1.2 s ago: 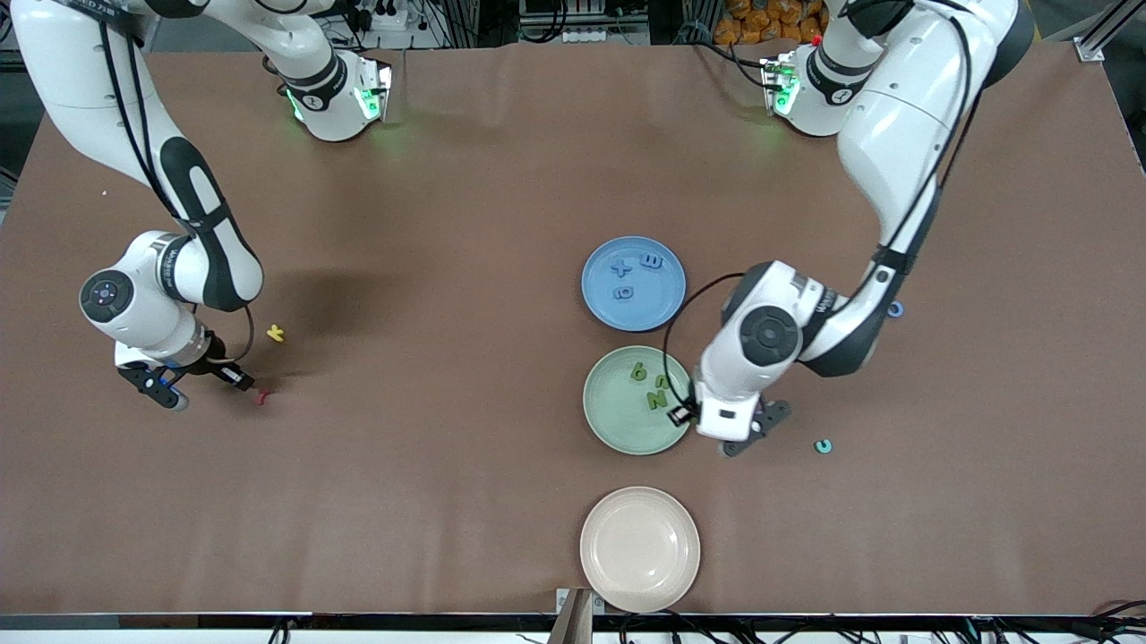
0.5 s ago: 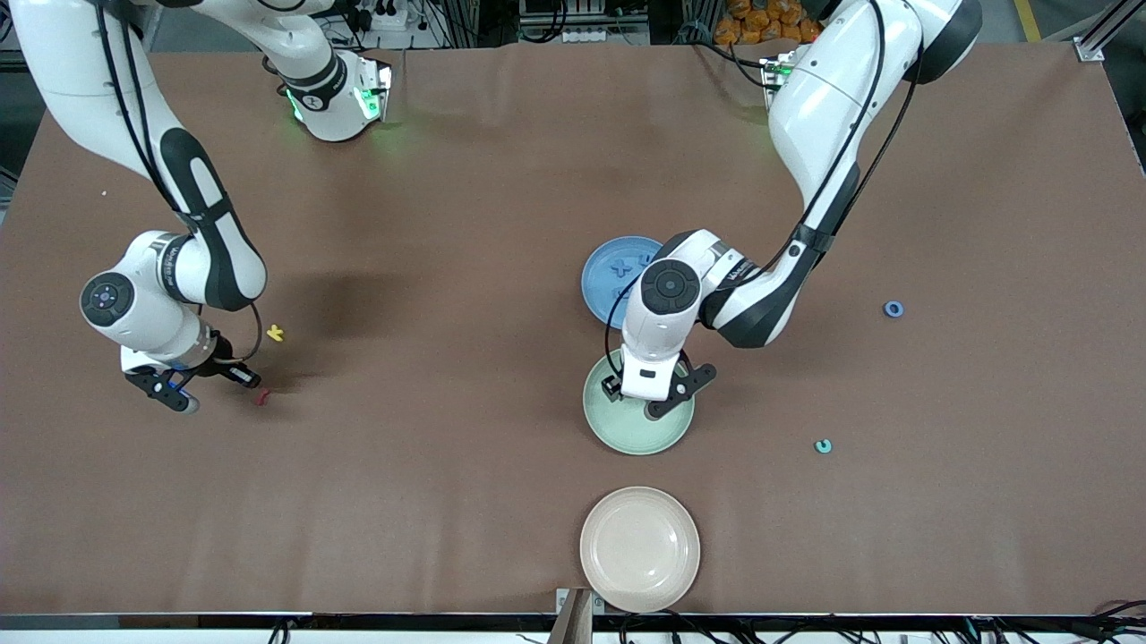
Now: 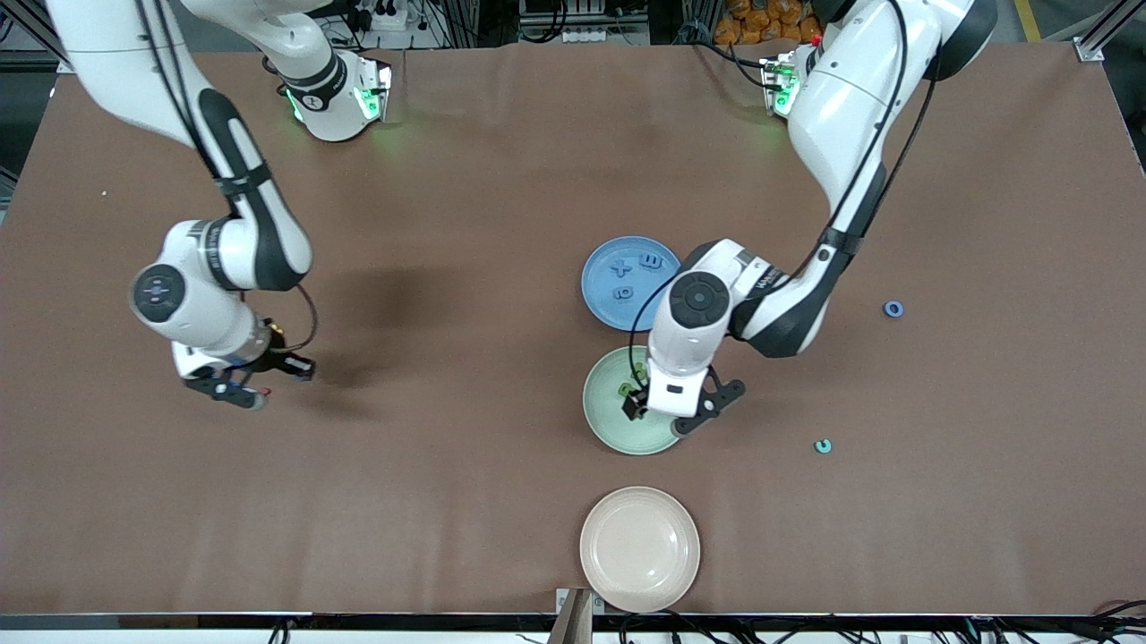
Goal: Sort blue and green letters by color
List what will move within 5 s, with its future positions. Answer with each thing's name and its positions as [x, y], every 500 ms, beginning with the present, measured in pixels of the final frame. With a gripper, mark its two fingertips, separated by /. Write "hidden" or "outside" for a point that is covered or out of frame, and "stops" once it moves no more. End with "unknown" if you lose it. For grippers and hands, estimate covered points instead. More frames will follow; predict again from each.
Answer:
blue letter: [236, 376] [402, 335] hidden hidden [639, 295] stops
robot's left gripper: [639, 414]/[678, 387] [706, 430]/[751, 403] [742, 412]/[791, 387] [791, 368]/[844, 350] [837, 311]/[892, 298] [857, 297]/[913, 283] [905, 273]/[972, 266] [932, 237]/[1005, 233] [931, 229]/[1005, 226] stops
robot's right gripper: [291, 370]/[307, 375] [427, 337]/[444, 337] [534, 290]/[551, 288] [607, 267]/[625, 265] [585, 262]/[631, 265] [485, 316]/[529, 334] [349, 375]/[393, 393] [237, 407]/[288, 418] [144, 370]/[203, 380] [89, 249]/[154, 259] [51, 221]/[121, 231]

